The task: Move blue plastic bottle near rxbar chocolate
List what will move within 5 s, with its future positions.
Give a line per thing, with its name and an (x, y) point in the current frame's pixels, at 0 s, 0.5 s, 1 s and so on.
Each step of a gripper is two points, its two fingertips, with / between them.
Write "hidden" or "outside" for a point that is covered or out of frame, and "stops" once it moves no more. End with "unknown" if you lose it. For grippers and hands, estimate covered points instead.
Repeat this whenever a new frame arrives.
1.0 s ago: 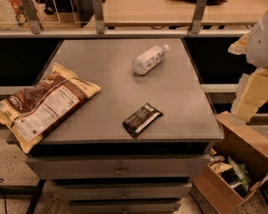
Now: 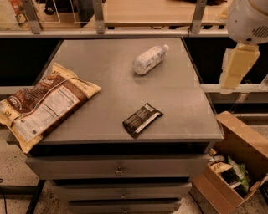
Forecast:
clear plastic bottle: (150, 60) (150, 60) (150, 60) (150, 60) (150, 60) (150, 60) (150, 60) (151, 60) (152, 61) (160, 61) (172, 60)
robot gripper: (225, 91)/(218, 18) (215, 73)/(192, 8) (202, 61)/(171, 9) (190, 56)/(155, 14) (181, 59)/(147, 23) (172, 63)/(139, 31) (166, 67)/(137, 38) (161, 71)/(138, 46) (156, 71)/(143, 55) (162, 71)/(150, 53) (173, 71)/(162, 51)

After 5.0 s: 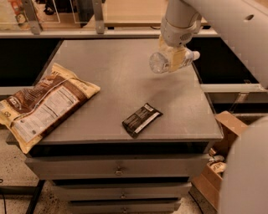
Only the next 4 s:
clear plastic bottle: (172, 60) (177, 69) (169, 89) (162, 94) (151, 98) (137, 102) (124, 105) (116, 106) (109, 110)
robot gripper: (173, 71)/(162, 51) (175, 82)/(166, 59) (167, 104)/(156, 79) (161, 108)/(149, 83) (151, 113)/(138, 88) (138, 117)/(124, 93) (126, 121)/(111, 97) (119, 120)/(105, 98) (126, 127)/(91, 89)

